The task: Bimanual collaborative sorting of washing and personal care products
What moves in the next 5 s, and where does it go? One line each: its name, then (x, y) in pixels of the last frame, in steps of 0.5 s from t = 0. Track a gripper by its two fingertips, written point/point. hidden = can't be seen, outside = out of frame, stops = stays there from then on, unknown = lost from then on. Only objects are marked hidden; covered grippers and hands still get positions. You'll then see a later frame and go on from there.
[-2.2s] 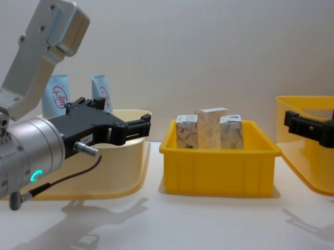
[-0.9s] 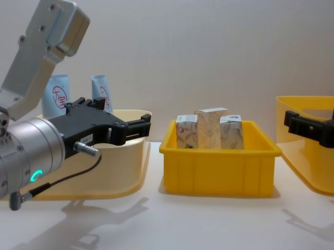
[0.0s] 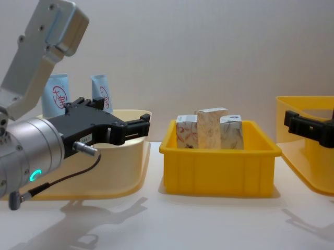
blue and white cleanser tube: (105, 127) (105, 127) (105, 127) (105, 127) (105, 127) (106, 126) (107, 121) (108, 108) (109, 96) (119, 60) (146, 44)
left gripper: (99, 102)/(146, 120) (87, 106)/(133, 120) (78, 112)/(122, 119) (75, 115)/(118, 118) (84, 112)/(125, 114) (93, 110)/(129, 110) (99, 104)/(126, 104) (98, 92)/(122, 91) (97, 80)/(117, 78) (105, 43)/(127, 39) (129, 22)/(153, 17)

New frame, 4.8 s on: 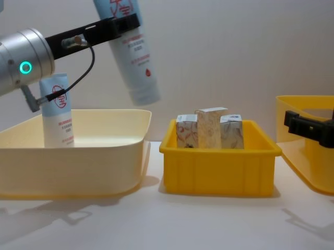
blue and white cleanser tube: (130, 46) (171, 42) (207, 48) (211, 53) (209, 56) stops
left gripper: (114, 24)/(137, 20) (152, 17)/(177, 12) (189, 22)/(216, 17) (194, 31)/(221, 25) (194, 34)/(220, 29) stops
right gripper: (289, 118)/(333, 111) (289, 118)/(333, 111) (289, 118)/(333, 111) (289, 118)/(333, 111) (285, 118)/(331, 111) (265, 113)/(313, 104) (234, 99)/(283, 89) (210, 90)/(260, 79) (197, 87)/(246, 75) (186, 87)/(235, 74) (183, 87)/(227, 74)

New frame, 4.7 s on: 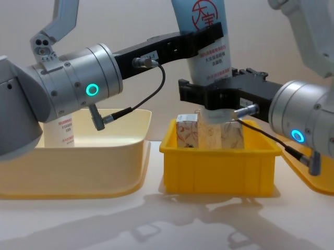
blue and white cleanser tube: (208, 56) (207, 57) (206, 57) (229, 53) (268, 47) hidden hidden hidden hidden hidden hidden
left gripper: (194, 35)/(219, 30) (194, 34)/(223, 29) (194, 34)/(227, 28) (194, 33)/(230, 28) (194, 33)/(232, 28) stops
right gripper: (182, 87)/(230, 73) (183, 87)/(225, 75) (184, 86)/(220, 76) (207, 81)/(241, 73) (245, 73)/(280, 66) (304, 52)/(319, 46) outside outside outside outside (331, 99)/(333, 94)

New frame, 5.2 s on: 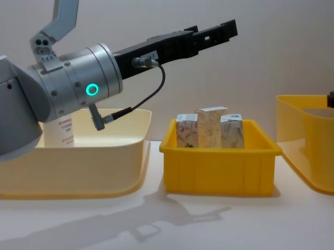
left gripper: (194, 32)/(233, 28) (194, 32)/(233, 28) (194, 32)/(233, 28) (194, 32)/(233, 28) (194, 32)/(233, 28) (193, 33)/(233, 28) (182, 48)/(222, 48) (160, 73)/(202, 80) (132, 91)/(176, 104) (105, 102)/(151, 119) (100, 102)/(147, 121)
right gripper: (331, 99)/(333, 94) (330, 100)/(333, 94) (328, 100)/(333, 95) (330, 88)/(333, 82) (332, 71)/(333, 66) (329, 59)/(333, 54) (317, 69)/(333, 64) (300, 98)/(333, 92) (290, 115)/(333, 109) (288, 117)/(333, 111) (275, 113)/(323, 107)

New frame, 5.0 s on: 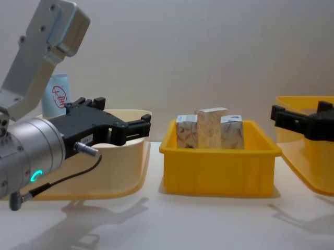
white soap box with gray floral pattern: (232, 148) (232, 148) (232, 148) (232, 148) (232, 148) (232, 148) (232, 148) (233, 148) (235, 146) (241, 120) (256, 76)
right gripper: (275, 113)/(323, 107) (252, 114)/(298, 104) (236, 115)/(280, 103) (225, 119)/(268, 108) (216, 124)/(258, 114) (212, 127)/(253, 117) (210, 129)/(251, 118) (215, 129)/(247, 119) (223, 127)/(243, 121) (228, 99)/(247, 95) (244, 56)/(265, 51)

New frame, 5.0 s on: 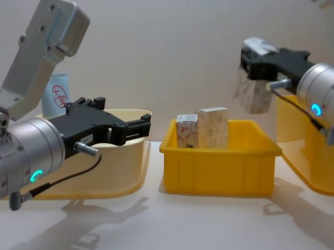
white soap box with gray floral pattern: (256, 76) (284, 52) (312, 55) (331, 60) (333, 73) (333, 92) (333, 97) hidden hidden hidden hidden
right gripper: (244, 56)/(265, 51) (271, 30)/(293, 27) (299, 33)/(322, 30) (319, 38)/(333, 34) (331, 50)/(333, 47) (333, 68)/(333, 65) (332, 72)/(333, 69) (325, 74)/(333, 71) (319, 74)/(333, 71) (313, 67)/(333, 64) (306, 63)/(333, 60)

